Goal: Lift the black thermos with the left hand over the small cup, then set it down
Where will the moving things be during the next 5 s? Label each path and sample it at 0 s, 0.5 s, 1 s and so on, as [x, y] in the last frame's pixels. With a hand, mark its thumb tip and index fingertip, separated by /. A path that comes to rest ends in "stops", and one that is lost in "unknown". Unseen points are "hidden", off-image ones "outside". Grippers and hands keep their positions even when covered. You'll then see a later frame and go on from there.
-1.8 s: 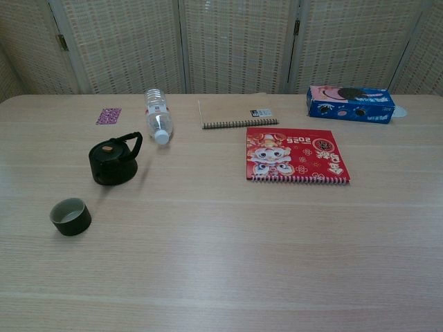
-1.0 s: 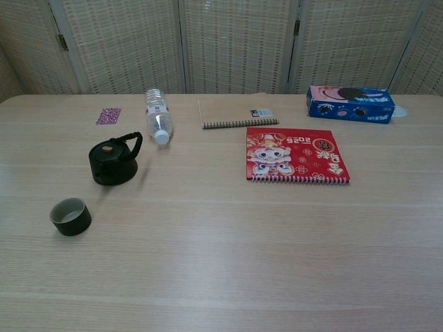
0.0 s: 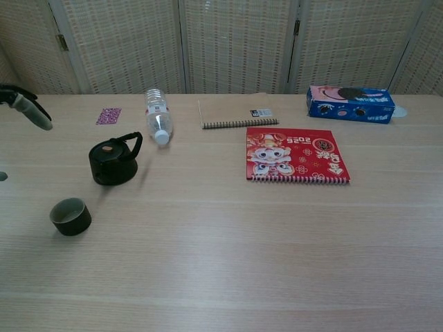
black teapot with handle: [114, 160] [114, 160] [114, 160] [114, 160] [114, 160] [112, 159] [106, 158] [102, 161] [100, 162] stops
left robot hand: [6, 176]/[51, 128] [72, 191]/[125, 139] [105, 200]/[154, 151] [134, 196]/[172, 160] [153, 186]/[172, 159] [143, 173]/[151, 149] [123, 159]/[127, 136] [114, 150]/[118, 129] [103, 133]/[103, 126] [93, 118]/[85, 129] [91, 133]/[82, 144]

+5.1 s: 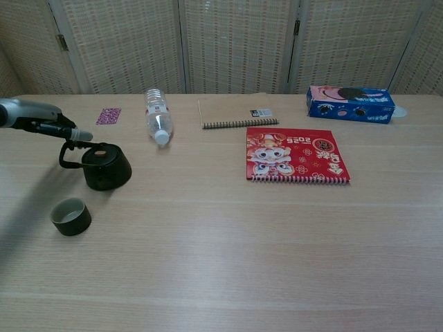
black teapot with handle: [101, 165] [109, 174] [113, 172] [111, 174] [115, 172] [122, 166] [124, 165] [124, 165] [124, 165] [118, 172] [118, 172]
left robot hand: [91, 137]/[81, 147] [93, 153]/[83, 162] [64, 176]/[95, 141] [58, 181]/[93, 144] [74, 178]/[106, 141] [77, 174]/[106, 137] [75, 180]/[108, 148] [76, 189]/[109, 161] [75, 192]/[106, 165] [81, 197]/[105, 174] [78, 197]/[101, 174]

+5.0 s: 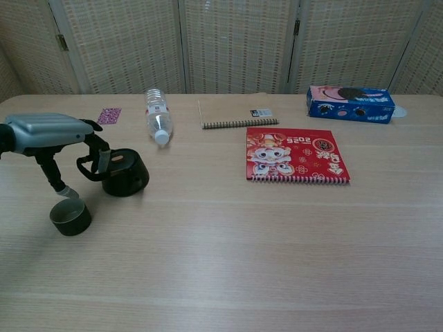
black teapot with handle: [118, 172] [118, 172] [117, 174] [116, 175] [114, 176] [114, 177] [115, 176] [113, 179] [116, 176] [120, 169] [110, 159]
left robot hand: [78, 197]/[101, 174] [79, 205]/[98, 175] [78, 210]/[93, 180] [95, 203]/[90, 188] [97, 203]/[85, 193] [96, 210]/[80, 198] [103, 203]/[75, 181] [118, 191]/[80, 165] [134, 175]/[96, 151] [136, 164]/[96, 138] [131, 134]/[88, 126]

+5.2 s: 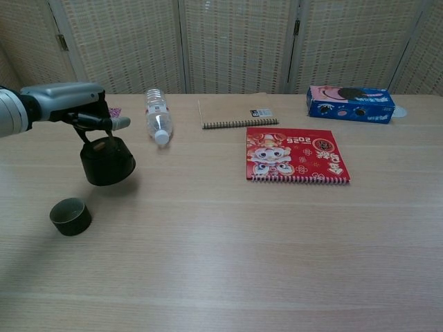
black teapot with handle: [106, 154] [85, 144] [70, 142] [67, 145] [62, 151] [50, 158] [38, 160] [31, 160] [26, 162] [22, 163] [21, 162]
left robot hand: [129, 122]/[84, 121] [104, 106]/[61, 111] [88, 105]/[44, 106] [84, 114]/[41, 110] [76, 124]/[35, 118] [67, 135]/[26, 128] [59, 142]/[19, 135] [55, 147]/[15, 139] [52, 151]/[12, 142] [48, 154]/[10, 145] [48, 154]/[9, 145]

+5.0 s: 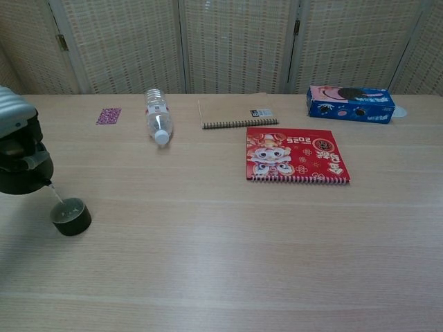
black teapot with handle: [21, 162] [19, 158] [16, 156] [16, 160] [24, 157] [37, 147] [59, 152] [71, 156] [72, 157] [73, 161] [74, 160]
left robot hand: [48, 154]/[9, 145] [46, 152]/[7, 142] [44, 151]/[6, 141] [43, 151]/[4, 142] [46, 141]/[4, 133] [53, 123]/[6, 115] [78, 114]/[29, 115] [91, 111]/[43, 120] [92, 119]/[47, 125] [98, 131]/[55, 139] [96, 122]/[71, 145]

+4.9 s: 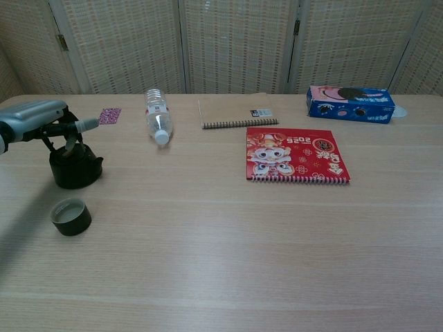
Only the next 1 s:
left robot hand: [97, 122]/[66, 152] [92, 119]/[91, 118] [71, 116]/[67, 91]

